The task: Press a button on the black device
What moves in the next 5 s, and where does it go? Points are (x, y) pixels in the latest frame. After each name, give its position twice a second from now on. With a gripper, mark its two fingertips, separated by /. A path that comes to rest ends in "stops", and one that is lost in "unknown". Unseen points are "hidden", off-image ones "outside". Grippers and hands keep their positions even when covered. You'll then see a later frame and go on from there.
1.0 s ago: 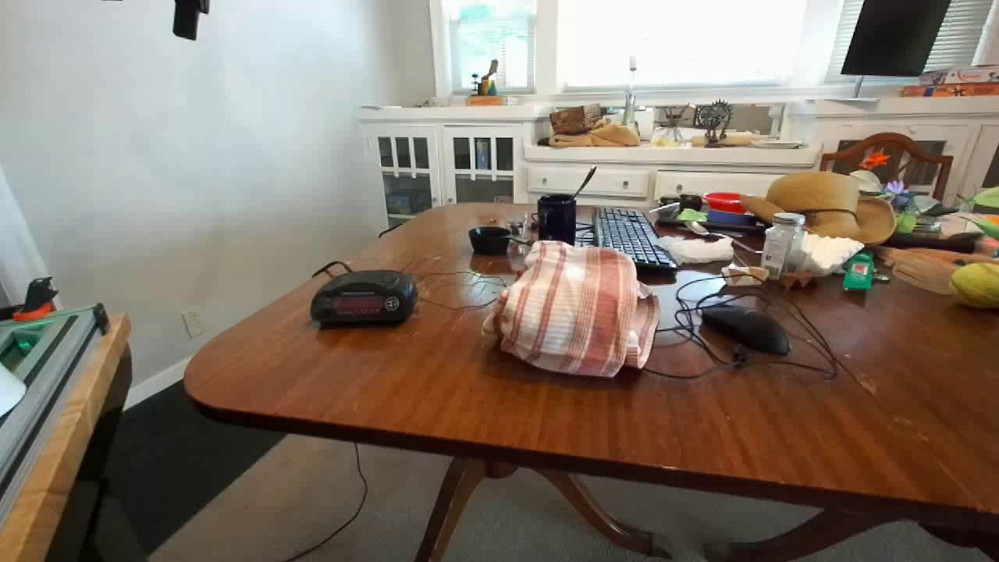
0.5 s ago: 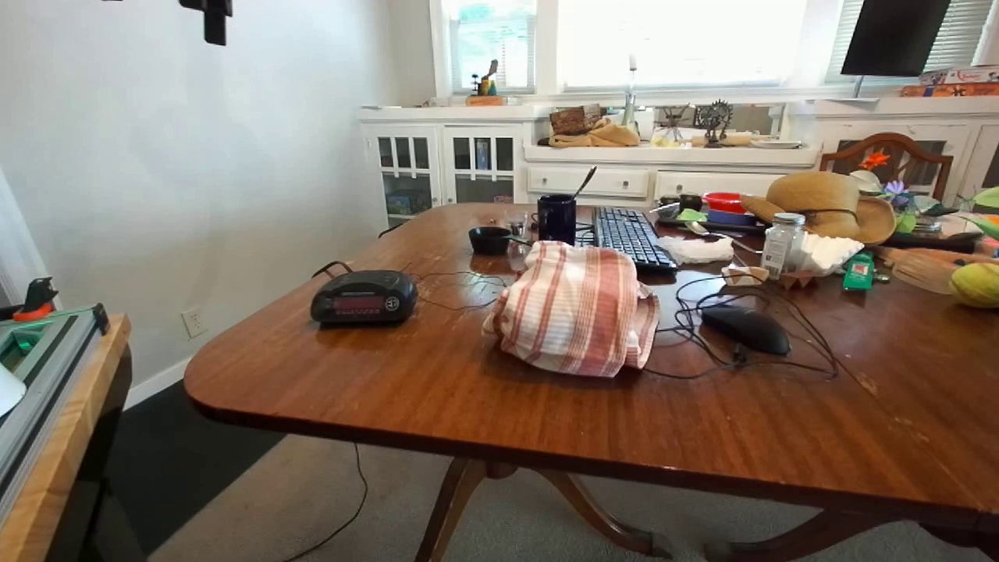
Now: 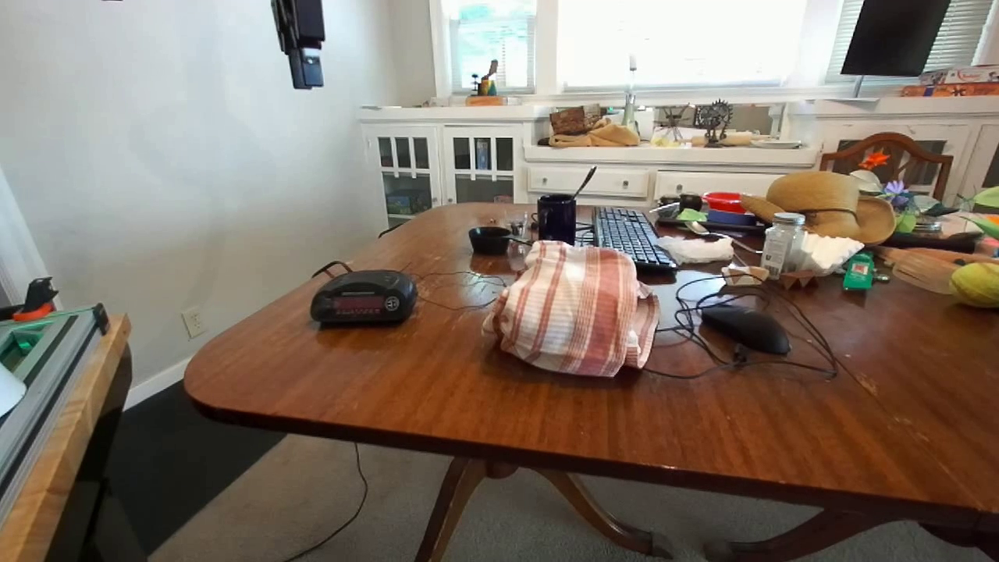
gripper: (314, 85)/(304, 89) (321, 133)/(317, 132) (329, 166)/(329, 166) (331, 178)/(331, 178) (336, 220)/(335, 220) (333, 242)/(332, 242) (338, 257)/(338, 257) (351, 261)/(350, 261) (357, 270)/(357, 270) (359, 277)/(358, 277) (359, 282)/(358, 282)

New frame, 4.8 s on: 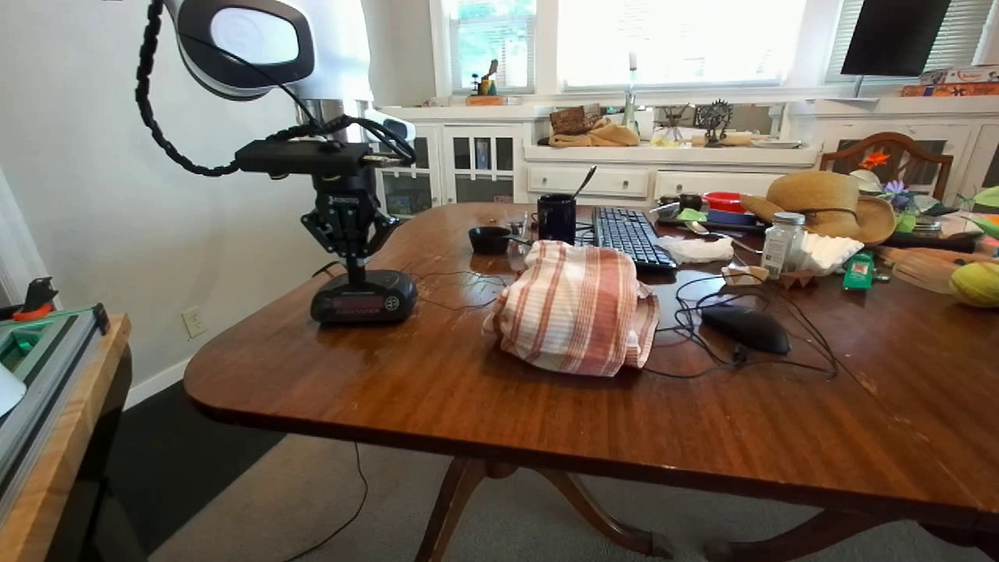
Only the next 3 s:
gripper: (358, 282)/(358, 282) (359, 282)/(358, 282) (358, 285)/(358, 285) (362, 266)/(361, 266) (389, 223)/(363, 226) (366, 171)/(328, 178) (334, 150)/(320, 155)

